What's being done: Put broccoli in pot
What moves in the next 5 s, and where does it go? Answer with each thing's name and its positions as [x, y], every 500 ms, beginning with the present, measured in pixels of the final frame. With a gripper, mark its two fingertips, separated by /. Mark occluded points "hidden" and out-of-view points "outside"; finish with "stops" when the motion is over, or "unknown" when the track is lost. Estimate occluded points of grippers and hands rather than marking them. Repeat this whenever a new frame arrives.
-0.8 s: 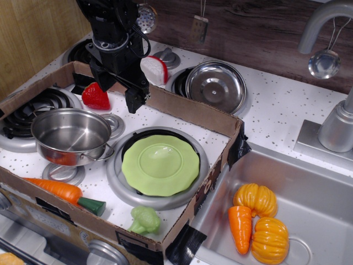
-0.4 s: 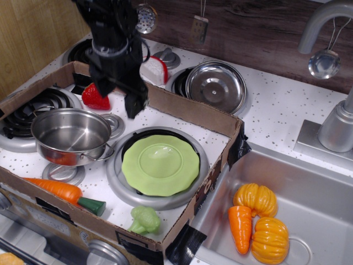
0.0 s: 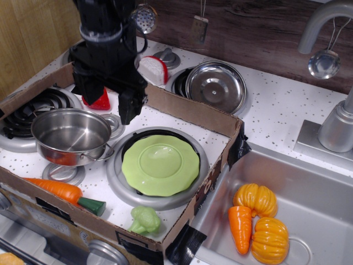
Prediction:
green toy broccoli: [145, 220] [145, 220] [145, 220] [145, 220] [145, 220] [144, 220] [139, 216] [120, 163] [89, 119] [65, 108] [72, 123]
black robot gripper: [89, 103]/[125, 123] [73, 165]/[115, 182] [69, 203]/[114, 218] [83, 204]/[127, 220] [98, 205]/[141, 222] [112, 209]/[152, 225] [124, 222]/[157, 234] [101, 168]/[138, 183] [73, 124]/[104, 142] [52, 110]/[77, 128] [42, 113]/[66, 134]

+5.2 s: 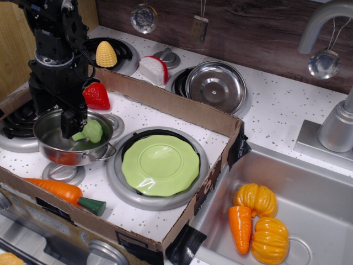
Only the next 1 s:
black robot gripper: [43, 115]/[67, 137] [37, 110]/[63, 137] [41, 109]/[67, 135]

